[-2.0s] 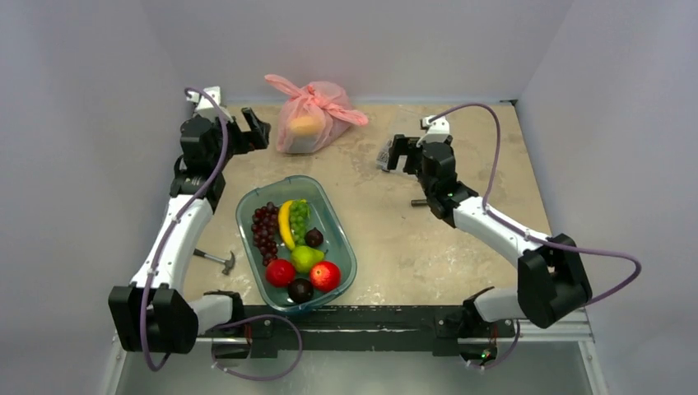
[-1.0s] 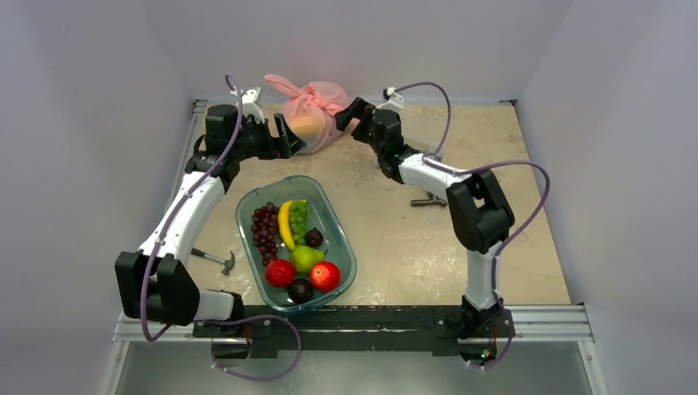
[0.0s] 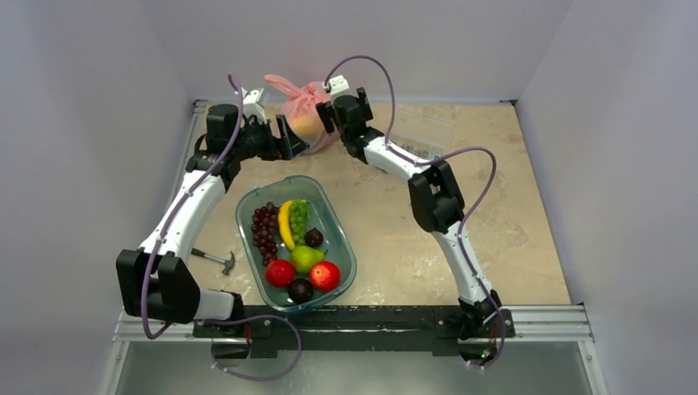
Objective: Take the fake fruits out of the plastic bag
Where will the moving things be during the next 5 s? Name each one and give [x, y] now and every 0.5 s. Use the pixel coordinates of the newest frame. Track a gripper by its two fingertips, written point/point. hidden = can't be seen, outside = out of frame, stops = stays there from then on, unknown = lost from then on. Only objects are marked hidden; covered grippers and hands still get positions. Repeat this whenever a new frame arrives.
pink plastic bag: [313, 117] [313, 118] [317, 123] [342, 156] [362, 194] [365, 208] [365, 208] [366, 208] stops
robot's left gripper: [288, 145]/[308, 146] [291, 148]/[310, 147] [293, 148]/[311, 147] [297, 154]/[315, 152] [305, 157]/[322, 156] [341, 177]/[357, 183] [354, 181]/[369, 186] [366, 199]/[367, 199] [369, 198]/[369, 198] [369, 196]/[369, 196] [361, 184]/[361, 184]
robot's right gripper: [333, 113]/[359, 104] [346, 121]/[358, 113] [344, 123]/[344, 123] [346, 170]/[346, 170] [364, 183]/[364, 183] [376, 234]/[377, 234] [377, 237]/[378, 236] [377, 237]/[381, 236] [379, 205]/[397, 203] [378, 195]/[393, 194] [400, 208]/[400, 208]

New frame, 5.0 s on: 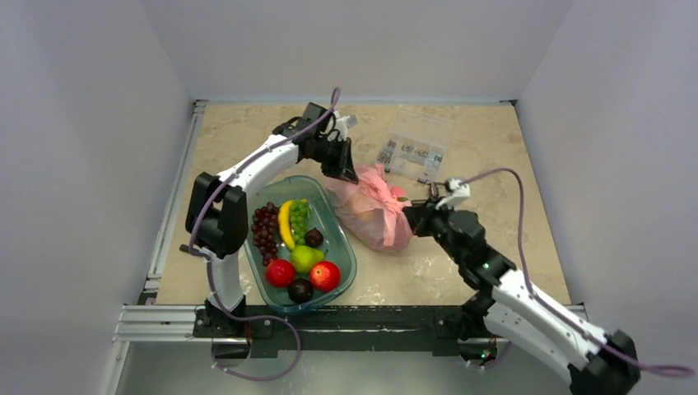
robot's left gripper: [357, 181]/[357, 181] [355, 175]/[355, 175] [357, 177]/[357, 177] [357, 178]/[357, 178] [357, 178]/[357, 178] [356, 177]/[358, 177] [354, 170]/[377, 183] [371, 168]/[394, 185] [383, 191]/[384, 191] [348, 154]/[348, 154] [353, 159]/[353, 159]
robot's right gripper: [404, 208]/[404, 208] [405, 202]/[414, 201] [383, 186]/[400, 178] [380, 204]/[389, 196] [389, 194]/[389, 194] [392, 197]/[392, 197] [389, 202]/[389, 202] [385, 207]/[385, 207] [384, 208]/[384, 208] [426, 209]/[426, 209] [399, 204]/[423, 202]

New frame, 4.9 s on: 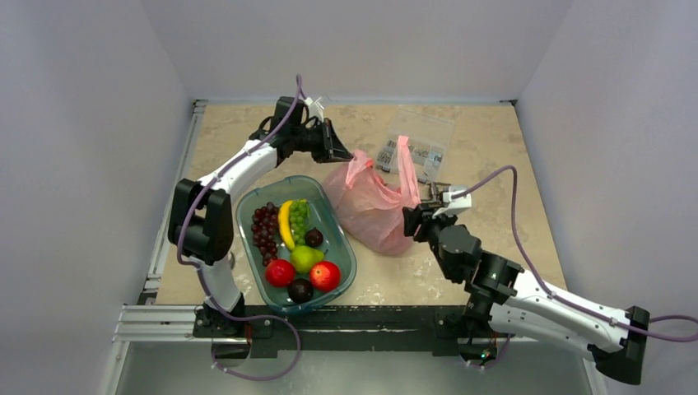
pink plastic bag: [374, 205] [375, 206] [375, 206] [377, 206] [380, 206] [381, 206] [382, 198] [382, 192] stops
robot's left gripper: [353, 158]/[353, 158] [351, 159]/[351, 159] [351, 157]/[351, 157] [340, 139]/[357, 161] [369, 166]/[383, 196] [371, 171]/[371, 171] [325, 129]/[325, 129] [314, 123]/[314, 123] [322, 128]/[322, 128] stops
robot's right gripper: [404, 207]/[420, 206] [387, 147]/[425, 145] [384, 163]/[384, 163] [392, 156]/[392, 156] [392, 157]/[392, 157] [392, 163]/[392, 163] [451, 185]/[451, 185] [457, 201]/[457, 201] [442, 174]/[467, 174] [384, 124]/[423, 110] [375, 169]/[400, 153]

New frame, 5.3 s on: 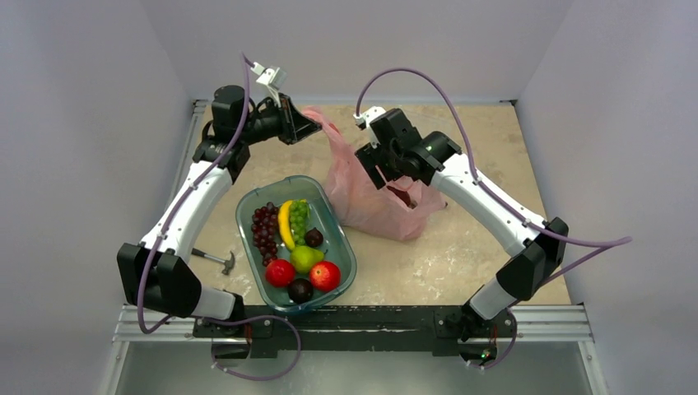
pink plastic bag: [381, 191] [379, 190] [387, 194] [393, 198] [393, 199] [388, 200] [382, 199] [386, 194] [399, 193] [389, 204] [389, 202]
red grape bunch: hidden hidden [385, 217] [392, 216] [396, 215] [397, 213] [399, 210] hidden hidden [398, 221] [397, 223]
robot's left gripper: [321, 125]/[321, 125] [316, 122]/[322, 125] [331, 141]/[346, 143] [338, 144]/[355, 156] [356, 150]/[373, 180] [357, 182]/[358, 182] [340, 165]/[340, 165] [336, 161]/[336, 161] [366, 127]/[366, 127] [332, 140]/[352, 160] [297, 147]/[328, 158]
robot's right gripper: [379, 175]/[400, 161] [386, 171]/[386, 171] [417, 149]/[417, 149] [415, 140]/[415, 140] [408, 144]/[408, 144] [419, 167]/[419, 167] [424, 197]/[457, 205] [445, 215]/[445, 215] [449, 217]/[449, 217] [418, 229]/[418, 229] [412, 230]/[412, 230]

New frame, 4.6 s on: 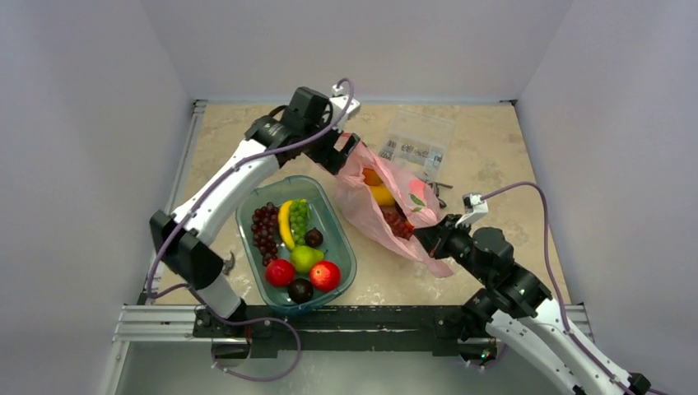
pink plastic bag: [388, 204] [389, 201] [392, 200] [417, 171] [396, 192] [391, 192] [394, 200] [390, 212] [385, 218] stops
yellow lemon-like fruit: [382, 195] [384, 196] [386, 199] [411, 175] hidden [393, 187] [393, 187] hidden hidden hidden hidden
robot's left gripper: [318, 143]/[344, 163] [321, 169]/[352, 172] [366, 176]/[370, 175] [408, 118]/[408, 118] [353, 167]/[353, 167] [331, 174]/[347, 176] [357, 202]/[374, 208] [366, 226]/[383, 230] [355, 227]/[372, 234] [377, 218]/[393, 226] [391, 217]/[398, 219]
robot's right gripper: [415, 230]/[415, 230] [415, 228]/[415, 228] [421, 225]/[421, 225] [448, 217]/[448, 217] [416, 239]/[416, 239] [406, 229]/[425, 231] [401, 200]/[432, 198] [401, 228]/[434, 232] [413, 241]/[413, 241] [407, 249]/[407, 249] [414, 247]/[414, 247]

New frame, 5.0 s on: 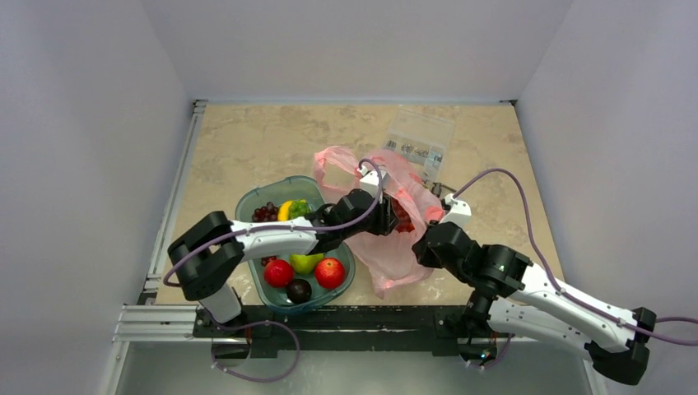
red grape bunch: [400, 217] [402, 219] [402, 220] [395, 219] [379, 224] [356, 229] [325, 231] [293, 233] [289, 235] [287, 233] [286, 227]
robot's left gripper: [391, 217]/[399, 220] [385, 206]/[408, 210] [393, 208]/[399, 209] [389, 213]/[390, 213] [378, 213]/[379, 213] [357, 214]/[358, 215] [311, 213]/[312, 213] [283, 220]/[291, 221] [282, 211]/[312, 209] [365, 224]/[382, 225] [381, 219]/[405, 213]

